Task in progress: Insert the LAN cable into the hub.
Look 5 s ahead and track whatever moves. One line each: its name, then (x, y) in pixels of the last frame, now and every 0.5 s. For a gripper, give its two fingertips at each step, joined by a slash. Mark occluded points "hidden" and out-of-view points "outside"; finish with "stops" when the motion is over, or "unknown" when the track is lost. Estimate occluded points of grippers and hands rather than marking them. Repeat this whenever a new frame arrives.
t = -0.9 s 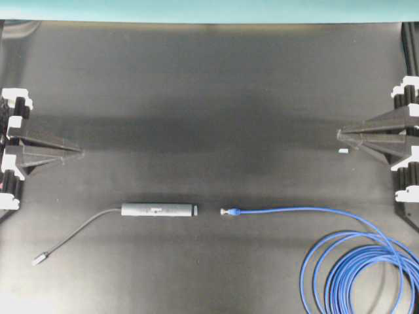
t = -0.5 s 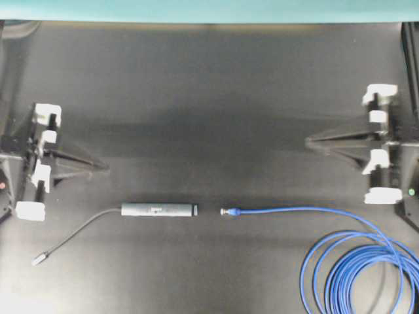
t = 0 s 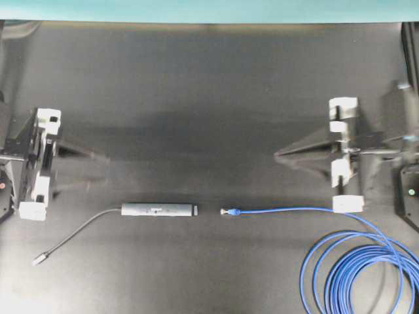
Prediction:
robot's left gripper: (116, 152)/(112, 180) (137, 175)/(131, 213) (160, 186)/(156, 221) (170, 188)/(169, 222) (172, 203)/(171, 217) (176, 204)/(174, 219) (178, 201)/(177, 216) stops
robot's right gripper: (274, 163)/(274, 151) (253, 191)/(253, 146) (242, 202)/(244, 160) (246, 214)/(246, 172) (248, 221)/(247, 178) (251, 223)/(252, 183) (235, 224)/(238, 186) (231, 225)/(234, 189) (234, 230)/(236, 196) (239, 234)/(239, 200) (241, 234)/(240, 201)

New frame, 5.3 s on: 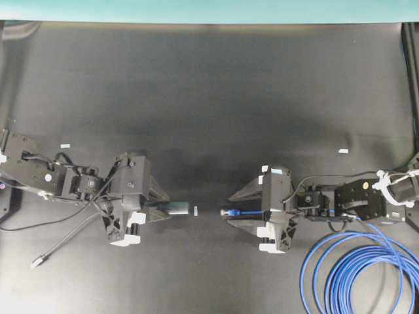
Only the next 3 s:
silver USB hub: (153, 208) (154, 208) (155, 208) (156, 208) (161, 207) (166, 205) (170, 203)
blue LAN cable plug: (230, 212) (239, 218) (247, 223) (255, 229) (243, 221) (231, 213) (219, 205)
robot's left gripper: (177, 198)/(177, 213) (176, 198)/(175, 213) (176, 198)/(175, 213) (182, 199)/(181, 214) (188, 199)/(187, 214) (194, 196)/(194, 212) (197, 195)/(197, 211)
robot's right gripper: (244, 230)/(243, 206) (246, 228)/(246, 209) (250, 225)/(249, 215) (260, 231)/(258, 220) (236, 216)/(234, 205) (229, 208)/(227, 197) (223, 208)/(222, 197)

